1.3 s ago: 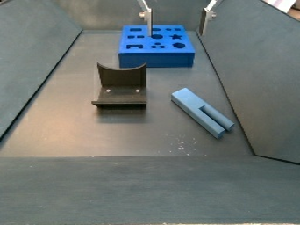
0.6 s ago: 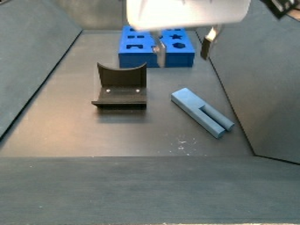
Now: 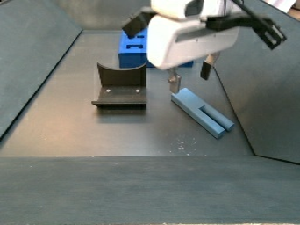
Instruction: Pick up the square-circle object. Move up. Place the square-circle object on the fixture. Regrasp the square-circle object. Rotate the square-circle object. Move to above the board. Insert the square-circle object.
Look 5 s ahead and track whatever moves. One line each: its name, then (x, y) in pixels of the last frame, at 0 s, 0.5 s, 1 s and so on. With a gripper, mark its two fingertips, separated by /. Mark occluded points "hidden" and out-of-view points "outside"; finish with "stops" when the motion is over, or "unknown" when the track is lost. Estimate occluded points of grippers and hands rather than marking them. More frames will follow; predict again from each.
light blue two-pronged square-circle peg: (202, 112) (202, 112) (202, 112) (202, 112) (202, 113) (198, 114) (199, 107) (203, 95) (208, 77) (216, 54) (198, 41)
gripper: (176, 91)/(202, 79) (177, 98)/(202, 89) (171, 106)/(196, 97) (171, 107)/(195, 97) (180, 106)/(191, 101) (175, 105)/(186, 100) (173, 99)/(185, 94) (175, 87)/(187, 82) (177, 68)/(190, 64) (181, 43)/(195, 40) (169, 29)/(185, 28)

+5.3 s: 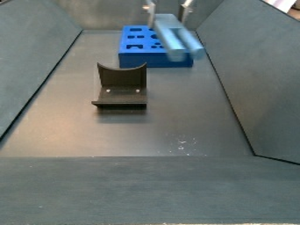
light blue two-pronged square-circle peg: (177, 37) (157, 35) (138, 33) (119, 31) (123, 32) (125, 32) (126, 40) (125, 60) (125, 70) stops
gripper: (154, 26)/(172, 27) (134, 25)/(152, 28) (121, 20)/(138, 23) (112, 17)/(130, 19) (114, 15)/(131, 16) (115, 13)/(132, 13) (116, 16)/(132, 16) (117, 44)/(132, 44) (107, 51)/(140, 51) (103, 24)/(139, 24) (108, 12)/(146, 11)

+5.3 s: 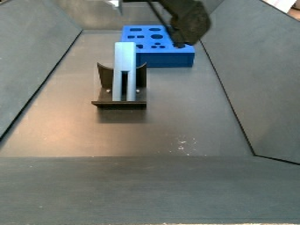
gripper: (122, 11)/(160, 11) (144, 12)/(181, 12) (154, 40)/(185, 45) (155, 48)/(182, 54) (157, 50)/(179, 55) (160, 54)/(173, 51) (165, 57)/(169, 45) (169, 58)/(169, 45) (168, 58)/(170, 45) (158, 57)/(160, 43) (144, 57)/(143, 44)

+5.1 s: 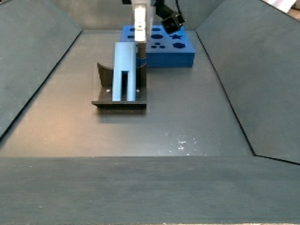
light blue two-pronged square-circle peg: (125, 70) (125, 70) (123, 68) (139, 55) (164, 34) (187, 19) (193, 22) (191, 26) (192, 26) stops
gripper: (142, 57)/(141, 44) (133, 58)/(129, 44) (125, 56)/(122, 47) (137, 44)/(136, 35) (160, 23)/(161, 10) (191, 1)/outside (192, 2)/outside (194, 0)/outside outside outside outside

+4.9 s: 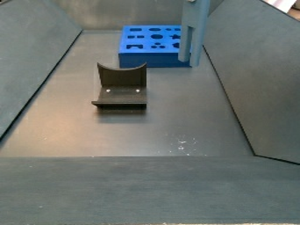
light blue two-pronged square-circle peg: (194, 26) (193, 27) (193, 27) (193, 36) (189, 57) (187, 66) stops
gripper: outside outside outside (204, 11)/(186, 11) (198, 41)/(181, 41) (196, 49)/(179, 49) (196, 49)/(179, 49) (205, 46)/(169, 46) (213, 20)/(172, 19) (210, 18)/(175, 22) (206, 17)/(179, 24)

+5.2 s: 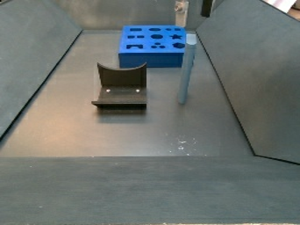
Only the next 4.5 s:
light blue two-pronged square-circle peg: (187, 68) (187, 68) (187, 68) (187, 68) (187, 68) (187, 68) (187, 68) (187, 68) (188, 67) (195, 60)
gripper: (203, 16)/(182, 25) (197, 15)/(189, 26) (191, 15)/(197, 27) (184, 15)/(204, 27) (179, 15)/(210, 26) (175, 17)/(213, 24) (173, 18)/(214, 22) (174, 23)/(214, 24) (172, 51)/(209, 51) (185, 52)/(201, 52)

